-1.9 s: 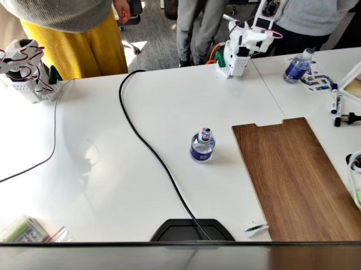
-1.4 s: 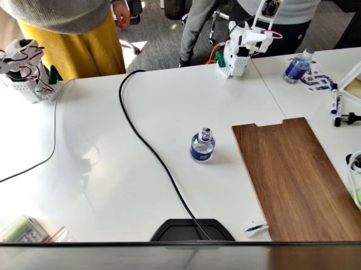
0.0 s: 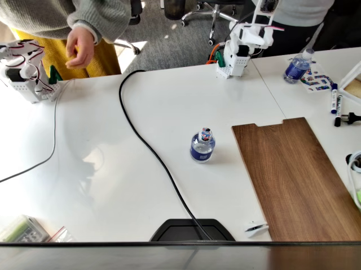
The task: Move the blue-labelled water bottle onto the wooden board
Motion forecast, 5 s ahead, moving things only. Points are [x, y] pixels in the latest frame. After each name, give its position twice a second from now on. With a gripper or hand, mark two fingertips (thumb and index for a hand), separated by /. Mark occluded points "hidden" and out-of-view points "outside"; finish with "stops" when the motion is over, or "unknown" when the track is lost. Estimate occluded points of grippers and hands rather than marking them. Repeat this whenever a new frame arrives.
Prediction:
white robot gripper: [265, 46]/[270, 45] [262, 59]/[268, 58] [259, 72]/[265, 72] [255, 82]/[264, 84] [248, 80]/[266, 88] [241, 77]/[267, 92] [233, 82]/[266, 93] [226, 91]/[262, 93] [215, 94]/[251, 97] [197, 99]/[231, 106] [191, 107]/[223, 115]
hand on the left: [69, 55]/[67, 65] [45, 60]/[43, 73] [20, 65]/[20, 82] [0, 69]/[1, 88] outside outside outside outside outside outside outside
hand on the right: outside outside outside outside outside [344, 48]/[355, 65] [344, 49]/[355, 65] [346, 50]/[356, 66] [339, 47]/[346, 59] [325, 40]/[325, 47] [326, 33]/[327, 40]

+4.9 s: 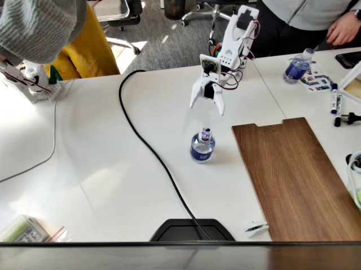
white robot gripper: [191, 107]/[222, 115] [195, 106]/[228, 112] [196, 109]/[230, 116] [196, 118]/[228, 124] [207, 114]/[241, 118] [215, 115]/[249, 117] [201, 110]/[234, 115] [191, 109]/[222, 117] [190, 113]/[220, 121] [190, 119]/[220, 126] [188, 125]/[218, 133]
hand on the right: [328, 35]/[328, 43] [321, 21]/[324, 27] [318, 12]/[322, 17] outside outside outside outside outside outside outside outside

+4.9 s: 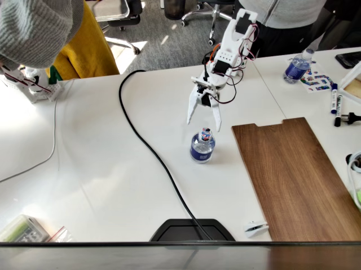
blue-labelled water bottle: [202, 146] [202, 146] [202, 146] [202, 146] [201, 146] [201, 146] [202, 144] [213, 136] [222, 120] [250, 101] [281, 80]
white robot gripper: [188, 124]/[218, 132] [190, 129]/[219, 137] [191, 135]/[219, 142] [193, 140]/[219, 147] [195, 142]/[208, 145] [195, 142]/[207, 145] [196, 140]/[209, 143] [206, 130]/[220, 132] [216, 107]/[232, 110] [252, 78]/[267, 78] [292, 48]/[306, 45]

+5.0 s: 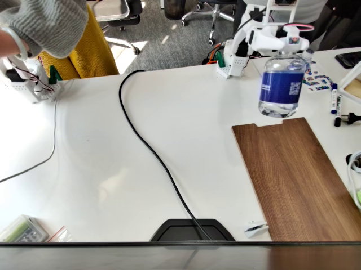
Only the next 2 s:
blue-labelled water bottle: [281, 80] [335, 79] [335, 108] [313, 131] [302, 138]
white robot gripper: [292, 48]/[306, 45] [349, 44]/[360, 42] [349, 87]/[360, 81] [327, 122]/[340, 118] [316, 133]/[328, 128]
hand on the left: outside outside [0, 61]/[0, 76] [0, 73]/[0, 90] [0, 82]/[1, 98]

